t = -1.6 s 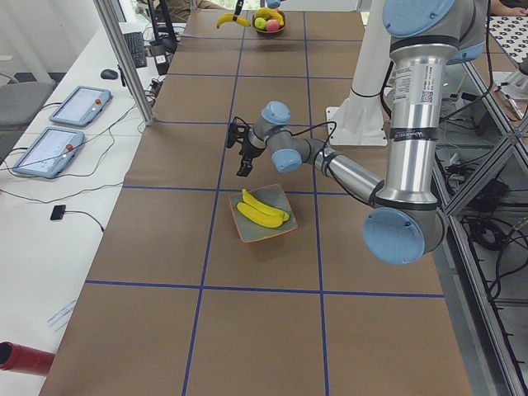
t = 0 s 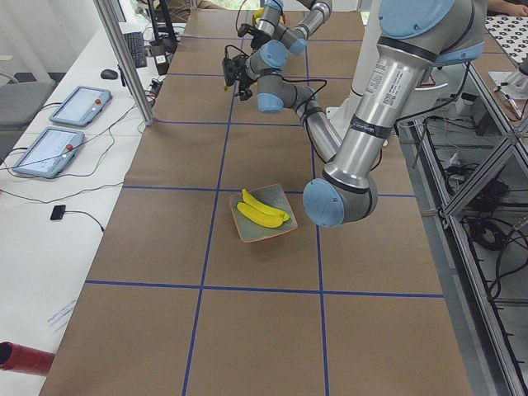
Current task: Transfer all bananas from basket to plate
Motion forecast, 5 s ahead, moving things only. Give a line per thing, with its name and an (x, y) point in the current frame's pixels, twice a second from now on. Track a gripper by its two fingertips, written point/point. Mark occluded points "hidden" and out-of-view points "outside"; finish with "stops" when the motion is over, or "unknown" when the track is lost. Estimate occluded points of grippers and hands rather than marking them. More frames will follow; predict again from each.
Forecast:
yellow banana: (236, 78) (240, 81) (243, 84) (243, 84) (248, 93) (253, 126) (259, 169) (259, 181) (259, 194) (261, 199) (264, 202)
robot's left gripper: (236, 96)/(232, 73) (244, 93)/(240, 71) (249, 91)/(246, 68) (249, 85)/(248, 74) (251, 87)/(249, 77) (252, 123)/(250, 114) (251, 170)/(250, 161) (248, 195)/(248, 187) (251, 195)/(252, 187) (251, 196)/(253, 182) (249, 188)/(252, 171)
robot's right gripper: (249, 77)/(246, 78) (258, 79)/(255, 81) (262, 80)/(259, 83) (263, 80)/(259, 83) (260, 70)/(254, 76) (237, 61)/(235, 63) (231, 49)/(229, 47) (232, 35)/(229, 31) (233, 34)/(230, 29) stops

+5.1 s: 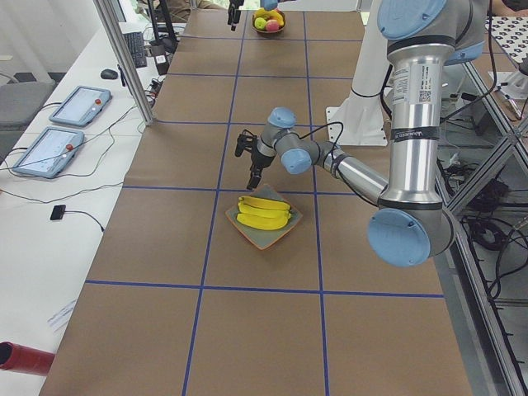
yellow banana: (269, 14) (269, 14) (269, 14) (269, 14) (268, 14) (267, 13) (264, 11) (259, 6) (252, 2) (236, 17) (229, 33)
robot's left gripper: (248, 185)/(251, 168) (247, 180)/(250, 162) (246, 177)/(250, 159) (245, 175)/(249, 158) (245, 174)/(249, 156) (245, 174)/(249, 157) (245, 174)/(249, 157) (245, 174)/(249, 156) (245, 171)/(249, 154) (242, 151)/(244, 132) (240, 119)/(240, 99)
robot's right gripper: (235, 28)/(231, 22) (246, 13)/(241, 8) (258, 9)/(252, 4) (269, 12)/(265, 7) (270, 13)/(267, 8) (268, 13)/(267, 10) (266, 11)/(265, 9) (260, 3)/(259, 1) outside (233, 14)/(233, 12) (227, 39)/(228, 38)

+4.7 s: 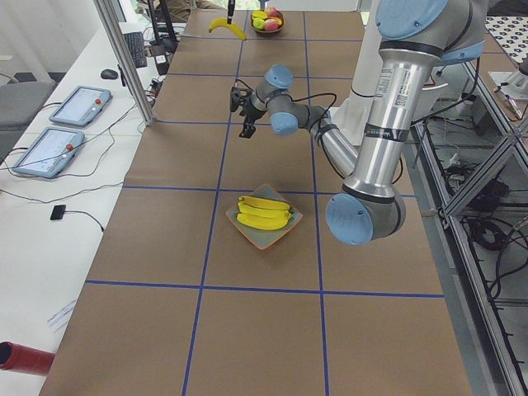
yellow banana: (228, 26) (230, 37) (231, 47) (233, 58) (238, 63) (244, 68) (249, 72) (252, 81) (253, 92) (256, 123) (258, 153)
robot's left gripper: (241, 137)/(242, 118) (241, 107)/(241, 86) (253, 88)/(256, 66) (264, 84)/(269, 62) (265, 82)/(270, 60) (266, 82)/(271, 61) (268, 73)/(271, 64) (271, 74)/(274, 64) (272, 94)/(274, 85) (274, 133)/(275, 124) (274, 162)/(276, 154)
robot's right gripper: (230, 24)/(230, 22) (228, 45)/(228, 45) (230, 51)/(231, 52) (236, 55)/(236, 56) (249, 62)/(248, 64) (256, 64)/(255, 65) (258, 66)/(257, 68) (254, 61)/(253, 64) (240, 48)/(240, 52) (230, 45)/(232, 43) (229, 42)/(230, 39)

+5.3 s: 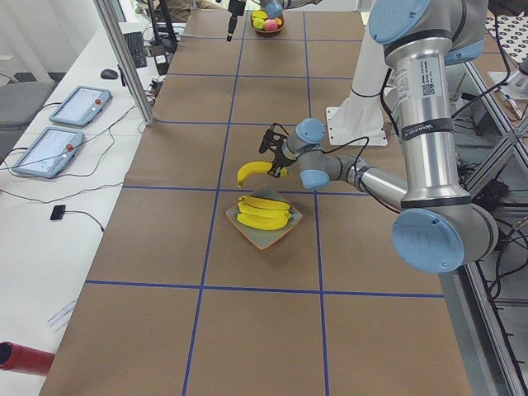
yellow banana: (260, 169) (259, 184) (260, 191) (262, 193) stops
robot's left gripper: (269, 174)/(273, 166) (268, 191)/(272, 184) (267, 196)/(273, 187) (263, 190)/(274, 174) (243, 205)/(254, 185) (235, 254)/(247, 230) (256, 281)/(259, 251) (265, 289)/(263, 258) (266, 286)/(265, 256) (264, 281)/(264, 250) (264, 279)/(264, 248)
robot's right gripper: (229, 42)/(230, 39) (229, 42)/(230, 39) (229, 42)/(230, 39) (229, 40)/(230, 36) (233, 34)/(233, 28) (239, 17)/(237, 9) (247, 3)/outside (257, 6)/outside (267, 9)/(265, 1) (273, 9)/(271, 1) (274, 9)/(272, 1)

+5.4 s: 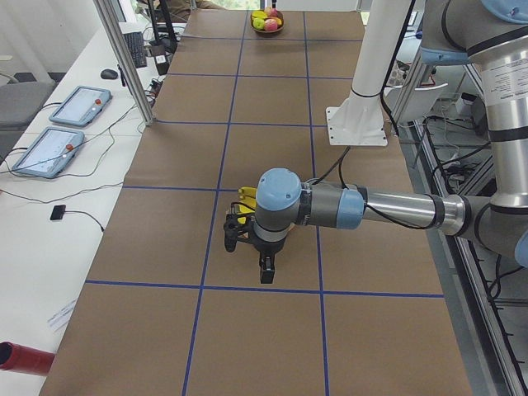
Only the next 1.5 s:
robot's left gripper: (264, 279)/(264, 248) (268, 282)/(267, 251) (272, 285)/(270, 254) (273, 285)/(271, 254)

